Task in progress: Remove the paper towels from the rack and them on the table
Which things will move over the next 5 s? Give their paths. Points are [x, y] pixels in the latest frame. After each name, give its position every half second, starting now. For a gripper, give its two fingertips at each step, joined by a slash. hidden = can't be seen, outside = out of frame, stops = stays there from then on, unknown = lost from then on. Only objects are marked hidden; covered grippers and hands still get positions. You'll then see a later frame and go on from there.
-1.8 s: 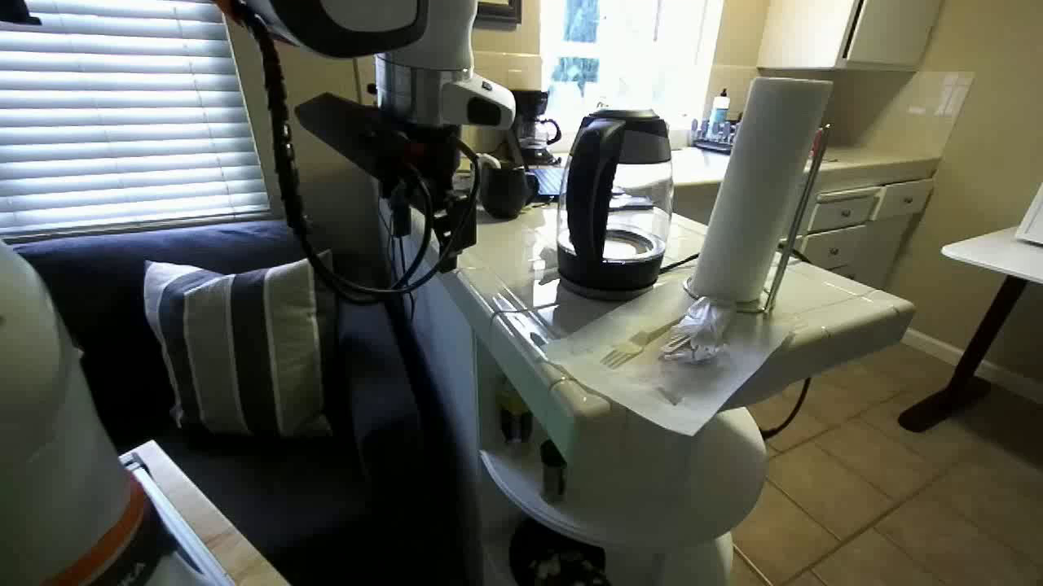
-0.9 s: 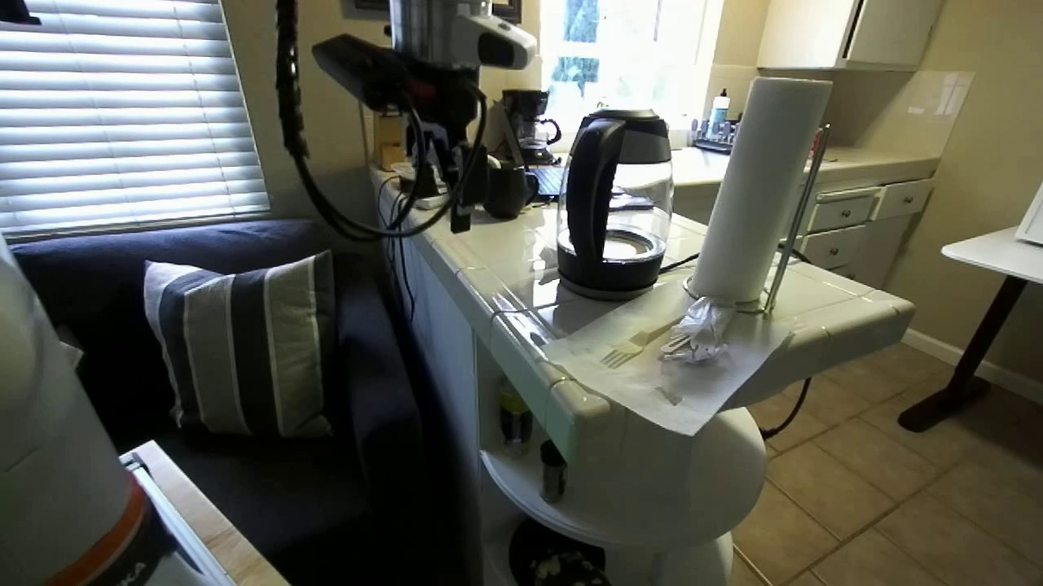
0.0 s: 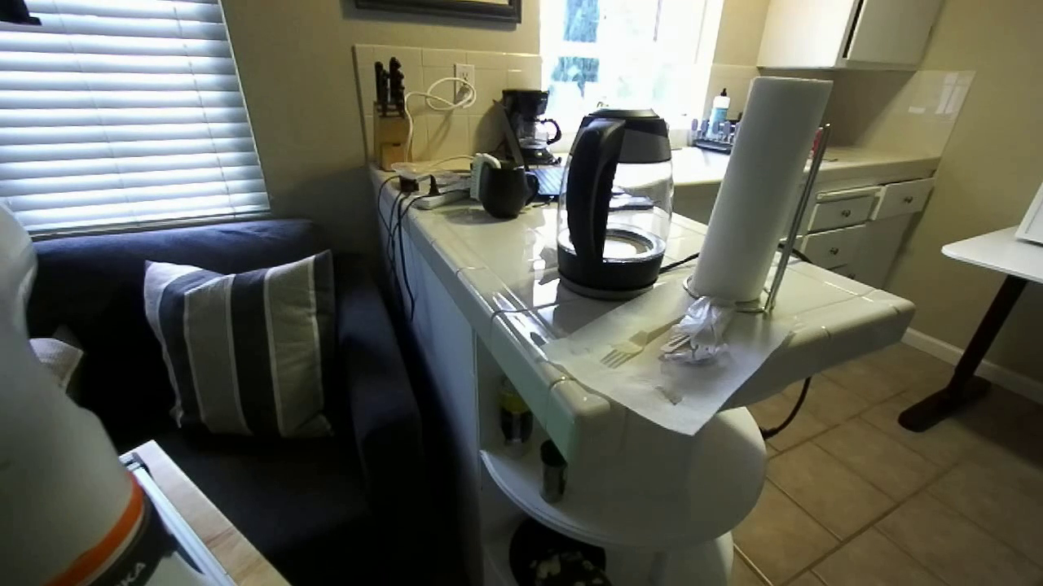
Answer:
gripper: outside outside outside outside outside [754, 8]/[754, 8] [772, 50]/[772, 50] [777, 67]/[771, 66] [782, 70]/[777, 69] [787, 78]/[782, 77] [790, 76]/[788, 76]

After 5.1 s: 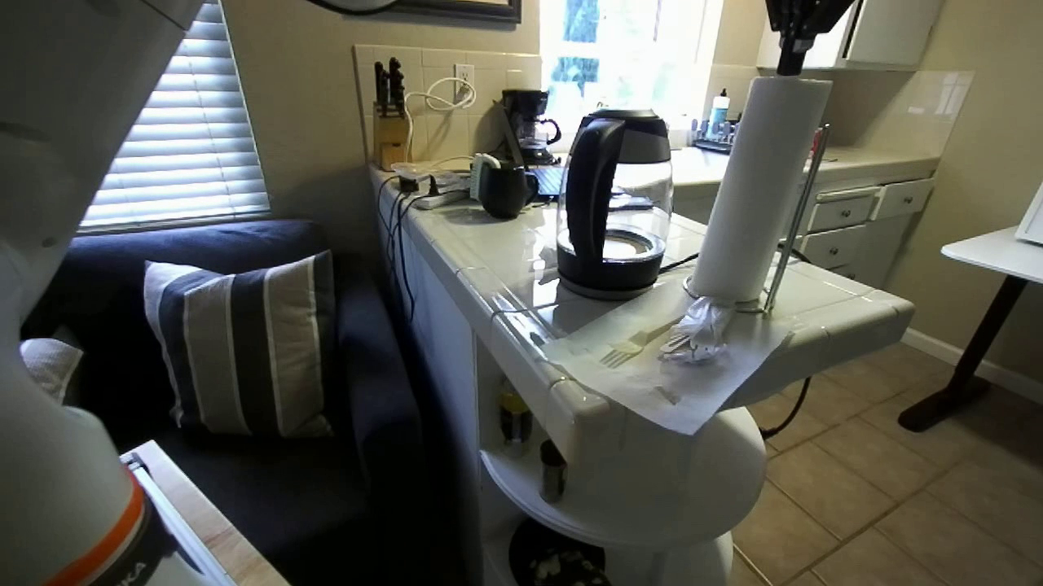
white paper towel roll: [761, 192] [760, 191] [758, 190] [757, 189] [756, 189] [759, 174] [762, 159] [764, 143] [767, 112] [770, 89] [773, 67]
white paper sheet: [670, 356] [670, 356] [667, 355] [663, 354] [660, 353] [658, 354] [657, 354] [655, 355] [649, 360] stops
cream plastic fork: [639, 343] [639, 343] [636, 342] [633, 341] [631, 340] [628, 341] [626, 342] [624, 344] [618, 349] stops
clear bag of plastic cutlery: [697, 332] [697, 332] [695, 332] [693, 331] [691, 330] [689, 332] [688, 333] [686, 334] [681, 339] stops
gripper: [791, 76]/[788, 76] [793, 83]/[784, 81] [791, 84]/[785, 83] [789, 90]/[782, 89] [792, 91]/[779, 88] [797, 88]/[778, 84] [802, 66]/[782, 64] [803, 28]/[782, 29] outside outside outside

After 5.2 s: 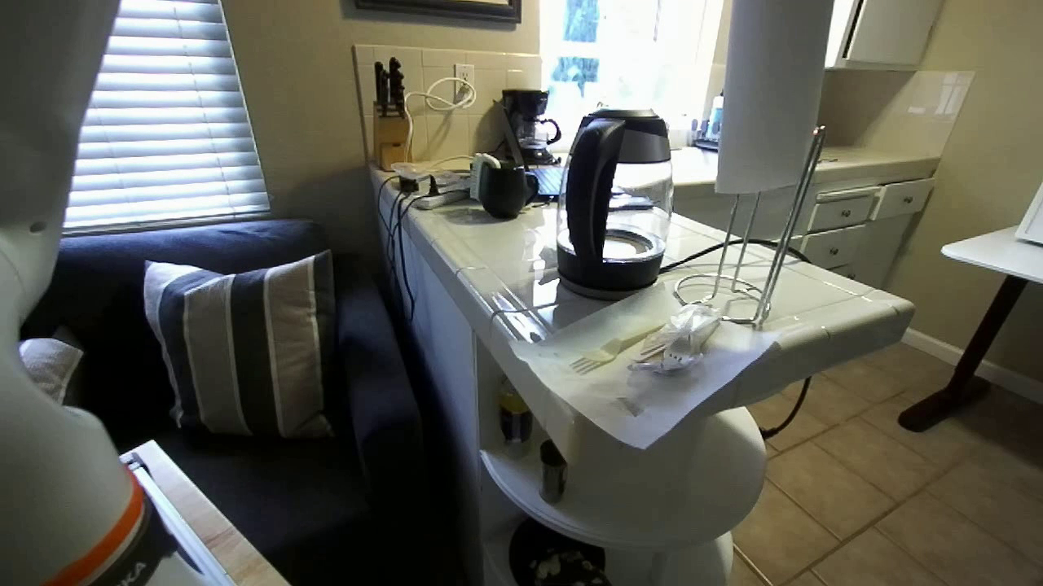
white paper towel roll: [774, 59] [767, 48] [760, 38] [764, 29] [767, 19] [767, 9] [767, 3] [774, 0] [753, 0] [738, 1] [739, 8]

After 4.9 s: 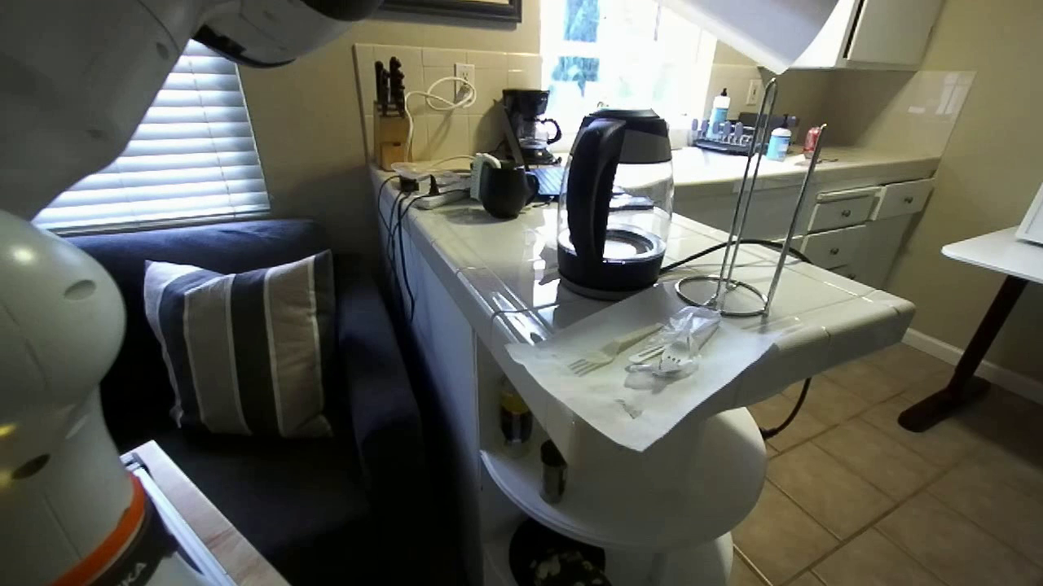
white paper towel roll: [741, 5] [734, 16] [707, 50] [678, 87] [669, 100] [662, 111] [654, 125] [654, 157] [668, 195] [667, 200] [663, 208]
gripper: outside outside outside [623, 27]/[615, 44] [604, 66]/[593, 81] [609, 62]/[598, 77] [605, 76]/[596, 92] [606, 114]/[598, 129] [609, 132]/[599, 148] [607, 143]/[606, 143] [590, 153]/[590, 153]

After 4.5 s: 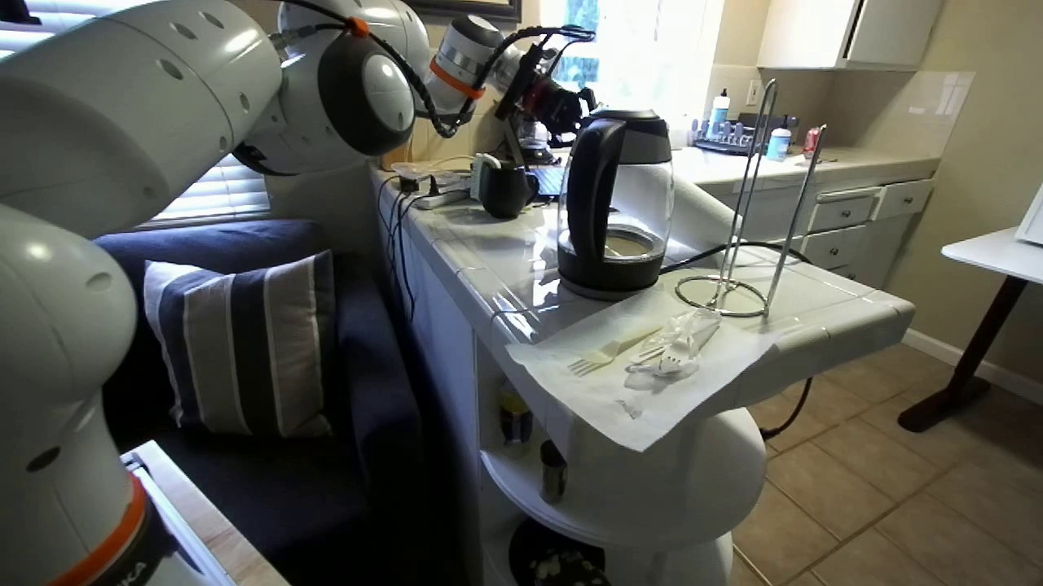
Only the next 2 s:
white paper towel roll: [667, 200] [662, 208] [658, 217] stops
gripper: [607, 143]/[606, 143] [588, 153]/[588, 153] [567, 142]/[567, 142] [569, 100]/[555, 107] [585, 91]/[547, 94]

